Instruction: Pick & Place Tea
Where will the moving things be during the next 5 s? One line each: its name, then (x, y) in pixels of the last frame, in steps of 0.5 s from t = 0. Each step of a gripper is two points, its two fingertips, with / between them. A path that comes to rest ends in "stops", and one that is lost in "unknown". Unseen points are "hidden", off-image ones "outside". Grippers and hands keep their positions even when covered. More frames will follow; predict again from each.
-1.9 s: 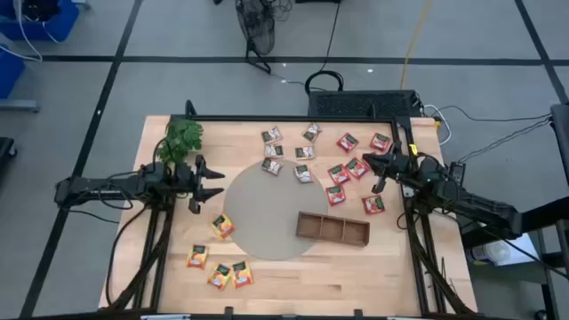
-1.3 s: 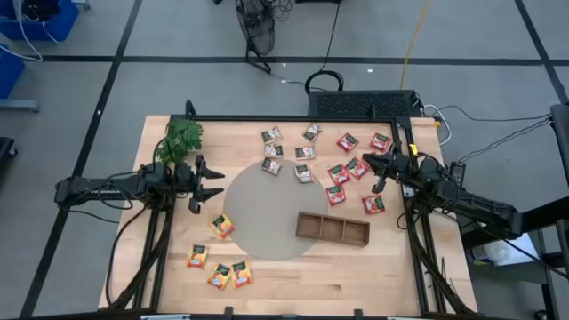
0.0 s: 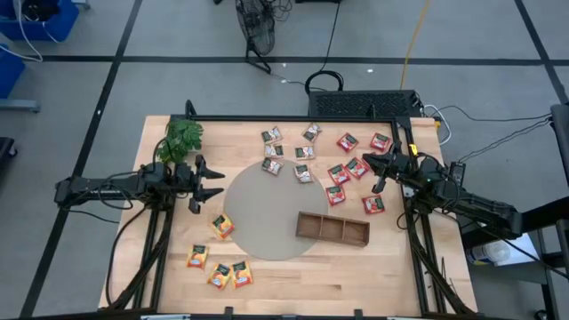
robot's right gripper: (360, 158)/(360, 158) (360, 158)/(360, 158) (360, 158)/(360, 158) (360, 158)/(360, 158) (360, 158)/(360, 158) (360, 158)/(360, 158) (363, 154)/(363, 154) (364, 147)/(365, 147) (367, 148)/(379, 141) (369, 147)/(382, 142) (363, 145)/(376, 142)

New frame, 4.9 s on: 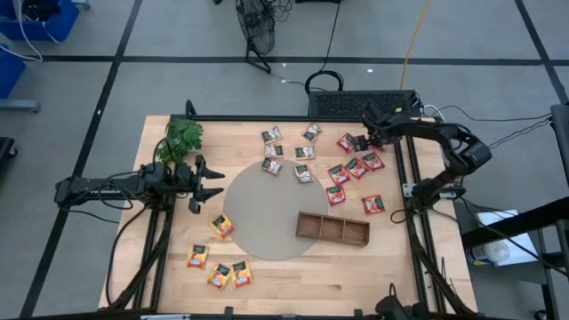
red tea packet: (380, 142) (380, 142) (380, 143) (381, 144) (381, 144) (381, 144) (381, 145) hidden hidden hidden (324, 205)
robot's right gripper: (363, 144)/(376, 141) (367, 147)/(380, 144) (371, 146)/(376, 145) (370, 146)/(371, 146) (370, 142)/(379, 138) (371, 147)/(386, 146) (370, 152)/(384, 150) (369, 155)/(376, 154) (364, 150)/(364, 150) (353, 144)/(353, 144) (330, 180)/(330, 180)

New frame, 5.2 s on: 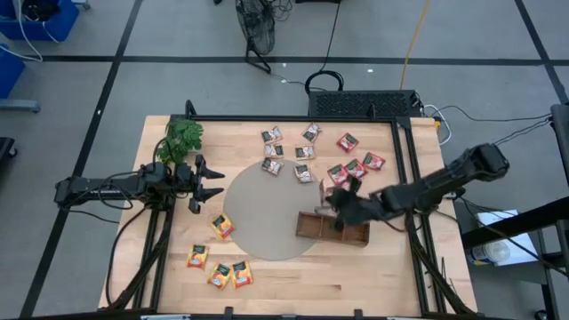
red tea packet: (324, 205) (321, 228) (317, 226) (316, 226) (316, 227) (315, 227) (314, 225) stops
robot's right gripper: (323, 199)/(323, 199) (313, 228)/(313, 228) (311, 224)/(311, 224) (311, 224)/(311, 224) (309, 227)/(311, 218) (309, 230)/(311, 220) (307, 229)/(310, 220) (304, 226)/(307, 217) (300, 225)/(303, 216) (302, 222)/(302, 221) (309, 216)/(309, 216)

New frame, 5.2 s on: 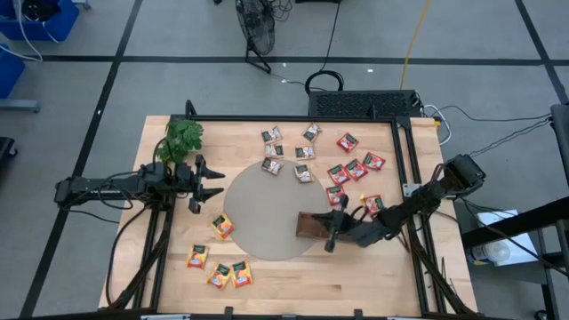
robot's right gripper: (311, 216)/(311, 216) (309, 219)/(309, 219) (306, 218)/(306, 218) (307, 214)/(309, 210) (310, 212)/(313, 204) (308, 240)/(308, 236) (305, 241)/(306, 228) (306, 234)/(306, 232) (305, 225)/(305, 225) (308, 214)/(308, 214) (315, 206)/(315, 206)

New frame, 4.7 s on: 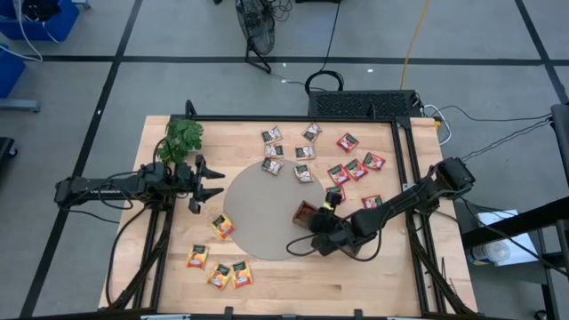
robot's right gripper: (309, 212)/(309, 212) (316, 205)/(316, 205) (313, 205)/(313, 204) (311, 206)/(315, 199) (306, 229)/(308, 220) (307, 227)/(308, 223) (307, 226)/(307, 226) (314, 211)/(314, 211) (319, 206)/(319, 206) (318, 202)/(318, 202) (318, 201)/(318, 201)

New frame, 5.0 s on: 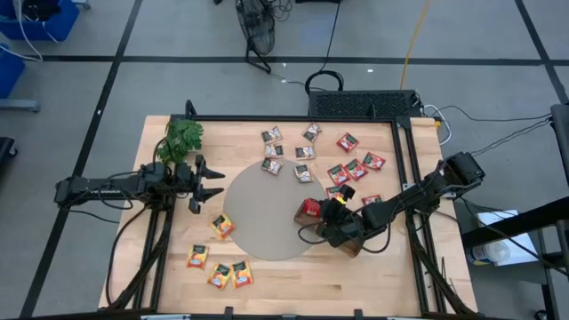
red tea packet: (312, 207) (313, 208) (313, 208) (313, 208) (325, 217) (325, 217) (325, 217) (322, 215) (315, 214) stops
wooden three-compartment box: (330, 228) (330, 228) (330, 228) (330, 228) (345, 235) (345, 235) (345, 235) (340, 233) (335, 231) stops
robot's right gripper: (318, 201)/(318, 201) (317, 202)/(319, 199) (307, 236)/(308, 230) (332, 267)/(332, 267) (341, 266)/(341, 266) (374, 271)/(374, 271) (385, 250)/(385, 250) (379, 237)/(379, 237) (386, 223)/(386, 223) (353, 195)/(357, 192) (326, 159)/(329, 152)

